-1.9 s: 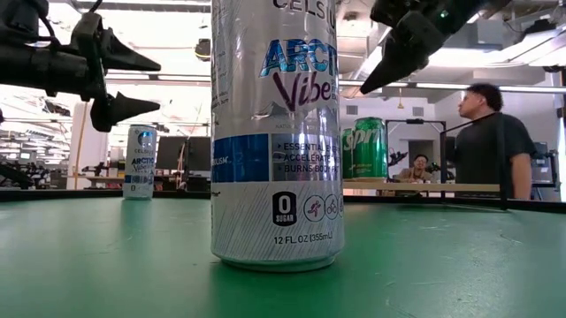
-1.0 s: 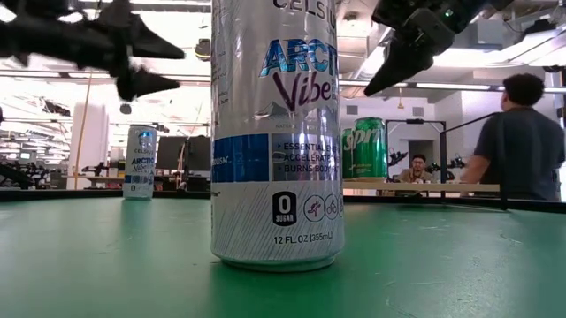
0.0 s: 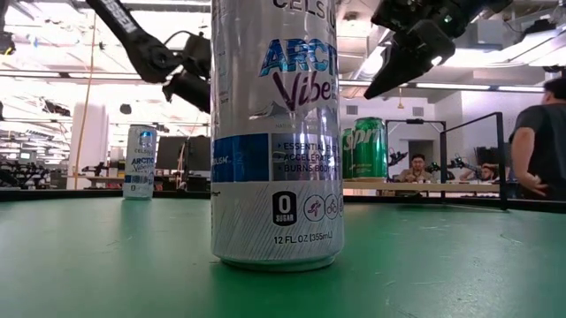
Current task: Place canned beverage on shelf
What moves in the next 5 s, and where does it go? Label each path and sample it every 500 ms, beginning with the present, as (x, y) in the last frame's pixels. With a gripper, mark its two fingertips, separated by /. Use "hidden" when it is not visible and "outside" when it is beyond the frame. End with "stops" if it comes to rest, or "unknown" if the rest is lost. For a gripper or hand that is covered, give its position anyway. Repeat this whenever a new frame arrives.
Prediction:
blue Red Bull can: hidden hidden hidden hidden hidden (364, 118) (385, 146) (378, 154) (376, 159) stops
robot's left gripper: (261, 133)/(269, 131) (260, 145)/(269, 144) (258, 147)/(265, 146) (245, 114)/(247, 108) (288, 46)/(288, 32) (379, 73)/(391, 63) (381, 116)/(396, 110) (377, 123)/(394, 118) (374, 125)/(392, 120) (376, 123)/(395, 117) (380, 118)/(398, 113)
robot's right gripper: (365, 98)/(365, 98) (369, 103)/(368, 103) (369, 103)/(369, 104) (376, 105)/(376, 105) (414, 68)/(413, 68) (430, 53)/(430, 54) stops

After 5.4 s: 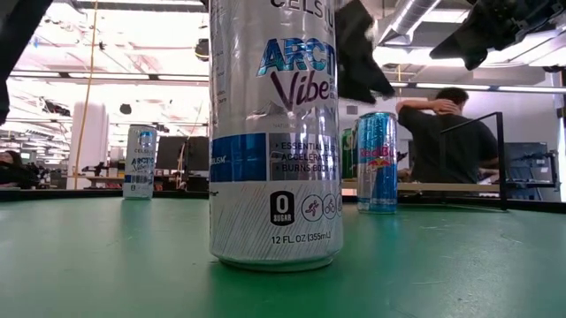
robot's left gripper: (376, 98)/(391, 91) (278, 60)/(286, 57) (204, 24)/(198, 3) (176, 45)/(167, 27) (174, 45)/(163, 29) (174, 43)/(163, 25) (174, 44)/(163, 27) stops
robot's right gripper: (430, 56)/(430, 57) (416, 66)/(416, 67) (402, 37)/(400, 41) (387, 58)/(386, 72) (383, 55)/(380, 71) (357, 47)/(359, 65) (357, 84)/(361, 94) (362, 111)/(369, 116) (362, 114)/(369, 119) (367, 99)/(371, 104) (368, 93)/(370, 102)

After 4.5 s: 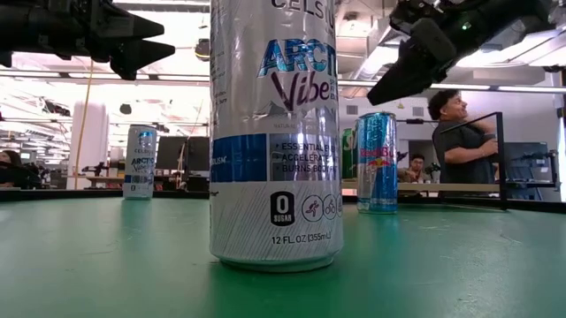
blue Red Bull can: (377, 163) (377, 163) (377, 163) (377, 163) (377, 163) (377, 163) (377, 163) (377, 163) (399, 140) (422, 118) (416, 124)
robot's right gripper: (367, 99)/(371, 104) (368, 93)/(370, 102) (370, 96)/(372, 107) (370, 97)/(373, 108) (370, 97)/(374, 110) (366, 116)/(372, 124) (367, 122)/(372, 129) (365, 120)/(370, 127) (386, 95)/(388, 104) (424, 74)/(423, 81) (412, 97)/(414, 101)

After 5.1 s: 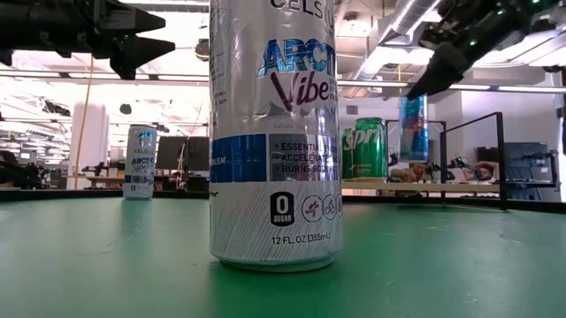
blue Red Bull can: (413, 127) (399, 140) (398, 145) (398, 149) stops
robot's left gripper: (174, 43)/(165, 23) (174, 44)/(166, 25) (174, 44)/(167, 25) (174, 44)/(166, 24) (174, 44)/(166, 25) (174, 44)/(166, 25) (174, 44)/(166, 25) (174, 44)/(166, 24) (175, 42)/(167, 23) (174, 33)/(168, 14) (183, 51)/(184, 39)
robot's right gripper: (406, 98)/(408, 101) (392, 113)/(394, 116) (389, 123)/(390, 125) (387, 129)/(388, 131) (389, 129)/(391, 132) (389, 130)/(391, 132) (389, 130)/(391, 133) (387, 127)/(391, 130) (382, 95)/(386, 100) (373, 18)/(362, 33) outside/(355, 19)

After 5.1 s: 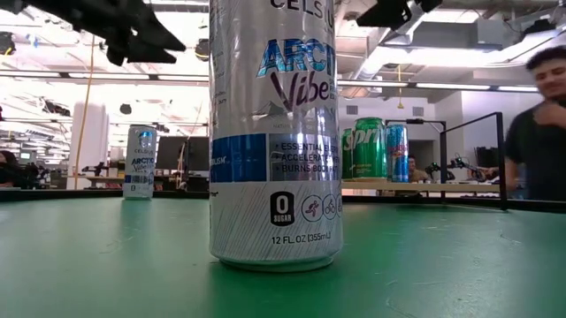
white Celsius can: (140, 162) (140, 162) (140, 162) (140, 162) (140, 162) (140, 162) (156, 159) (172, 157) (180, 157) stops
robot's left gripper: (179, 57)/(187, 50) (152, 99)/(169, 101) (147, 119)/(164, 122) (140, 130)/(158, 135) (137, 134)/(154, 138) (136, 135)/(151, 140) (157, 124)/(170, 123) (184, 114)/(193, 108) (189, 109)/(197, 106) (194, 106)/(201, 102) (203, 93)/(202, 81)
robot's right gripper: (374, 1)/(357, 25) (377, 34)/(364, 50) (379, 38)/(365, 52) (378, 47)/(365, 58) (377, 46)/(365, 59) (377, 46)/(366, 60) (375, 50)/(366, 62) (376, 54)/(367, 65) (379, 57)/(369, 68) (385, 64)/(374, 74) (385, 64)/(375, 74)

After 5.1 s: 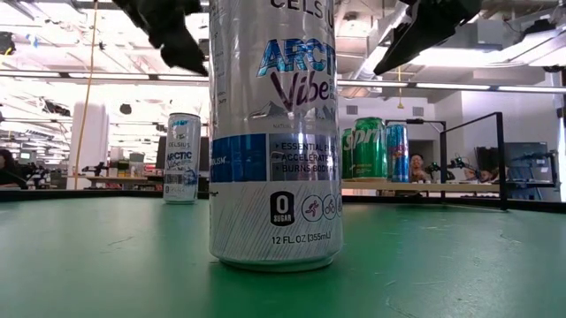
robot's left gripper: (209, 74)/(207, 60) (200, 72)/(202, 64) (203, 60)/(198, 43) (201, 79)/(196, 69) (197, 85)/(197, 78) (197, 78)/(204, 74) (197, 79)/(204, 73) (197, 78)/(204, 74) (192, 85)/(199, 81) (192, 104)/(193, 103) (197, 109)/(198, 104)
robot's right gripper: (386, 64)/(375, 74) (390, 68)/(377, 76) (402, 56)/(388, 64) (408, 49)/(394, 58) (408, 48)/(395, 59) (409, 61)/(399, 72) (406, 57)/(396, 68) stops

